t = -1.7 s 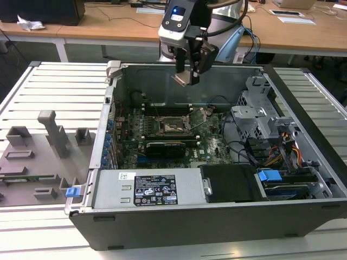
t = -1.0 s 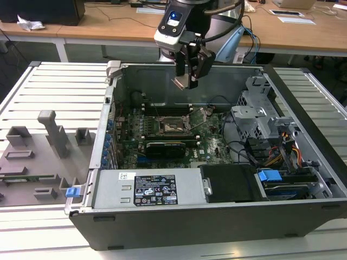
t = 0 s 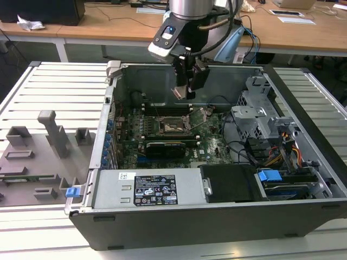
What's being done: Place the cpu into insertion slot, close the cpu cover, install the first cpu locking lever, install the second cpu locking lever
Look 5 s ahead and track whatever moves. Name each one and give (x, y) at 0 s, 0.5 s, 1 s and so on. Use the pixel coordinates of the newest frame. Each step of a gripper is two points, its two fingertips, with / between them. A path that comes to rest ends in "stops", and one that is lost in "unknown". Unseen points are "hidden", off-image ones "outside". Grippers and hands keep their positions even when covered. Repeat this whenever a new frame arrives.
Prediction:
silver square cpu: (181, 92) (180, 98) (180, 102) (179, 104) (179, 107) (179, 110) (178, 112) (177, 114) (176, 116) (176, 117) (175, 119)
gripper: (189, 99)/(181, 89) (186, 106)/(182, 95) (185, 110)/(182, 99) (184, 113)/(182, 102) (183, 115)/(181, 104) (183, 117)/(181, 106) (182, 120)/(180, 109) (182, 122)/(180, 111) (181, 124)/(179, 113) (179, 126)/(177, 115) (178, 126)/(176, 115)

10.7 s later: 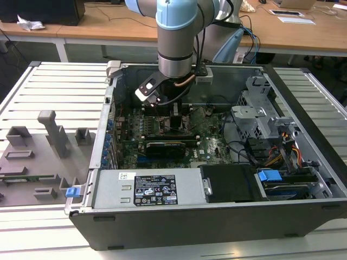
gripper: (174, 132)/(173, 121) (174, 132)/(173, 121) (174, 132)/(173, 121) (174, 132)/(173, 120) (174, 131)/(173, 118) (174, 128)/(173, 120) (173, 125)/(173, 123) (173, 124)/(173, 123) (173, 123)/(173, 122) (173, 122)/(173, 120) (173, 115)/(173, 114)

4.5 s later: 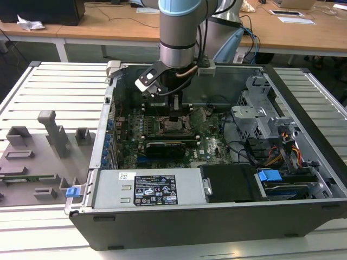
gripper: (173, 122)/(173, 120) (173, 115)/(173, 114) (177, 115)/(177, 113) (178, 115)/(178, 113) (179, 114)/(179, 113) (181, 113)/(181, 112) (184, 113)/(184, 112) (188, 113)/(188, 112) (194, 113)/(193, 112) (198, 113)/(197, 112) (202, 113)/(202, 112)

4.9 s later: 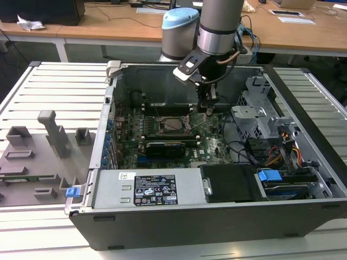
gripper: (202, 113)/(201, 112) (207, 113)/(207, 111) (210, 113)/(209, 112) (213, 114)/(212, 112) (212, 115)/(211, 114) (210, 115)/(209, 114) (208, 115)/(207, 114) (206, 115)/(205, 114) (203, 115)/(203, 114) (202, 115)/(201, 114) (200, 115)/(200, 114)

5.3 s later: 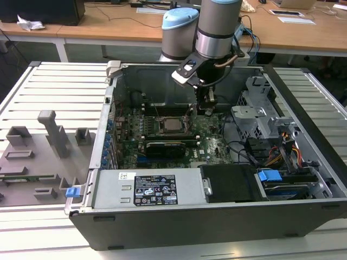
metal cpu cover frame: (190, 115) (189, 115) (188, 115) (186, 115) (185, 115) (183, 116) (182, 116) (180, 117) (178, 119) (176, 122) (174, 124)
gripper: (200, 115)/(199, 114) (198, 115)/(197, 114) (196, 115)/(195, 114) (195, 116)/(194, 114) (192, 116)/(192, 114) (190, 116)/(190, 115) (188, 117)/(187, 115) (186, 119)/(186, 118) (179, 120)/(179, 119) (174, 121)/(174, 120) (167, 125)/(167, 123)

